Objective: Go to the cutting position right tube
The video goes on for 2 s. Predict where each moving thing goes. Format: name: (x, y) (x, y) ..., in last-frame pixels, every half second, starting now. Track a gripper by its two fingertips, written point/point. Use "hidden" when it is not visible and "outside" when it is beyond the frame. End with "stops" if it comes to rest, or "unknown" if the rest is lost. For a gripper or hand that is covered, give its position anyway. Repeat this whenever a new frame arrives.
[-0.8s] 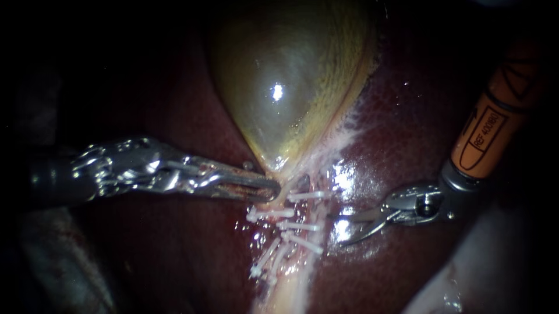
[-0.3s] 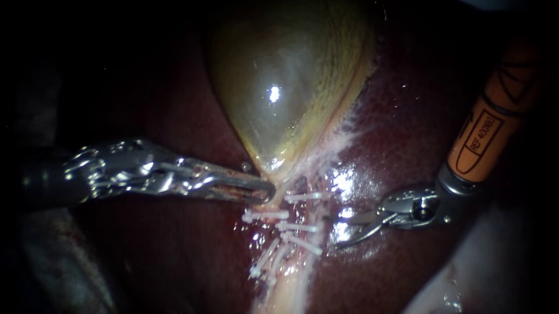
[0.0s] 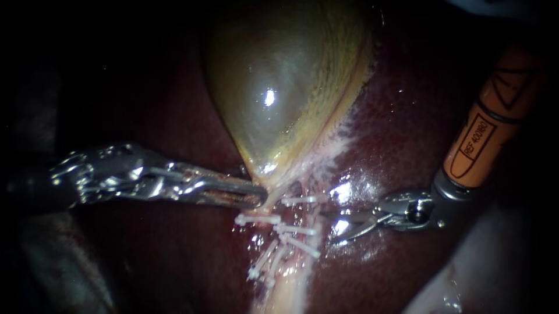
left gripper: (266, 194)/(262, 202) (259, 197)/(254, 206) (256, 197)/(251, 207) stops
right gripper: (320, 215)/(328, 245) (304, 210)/(318, 243) (296, 213)/(309, 242) (287, 212)/(299, 241) (277, 211)/(289, 239)

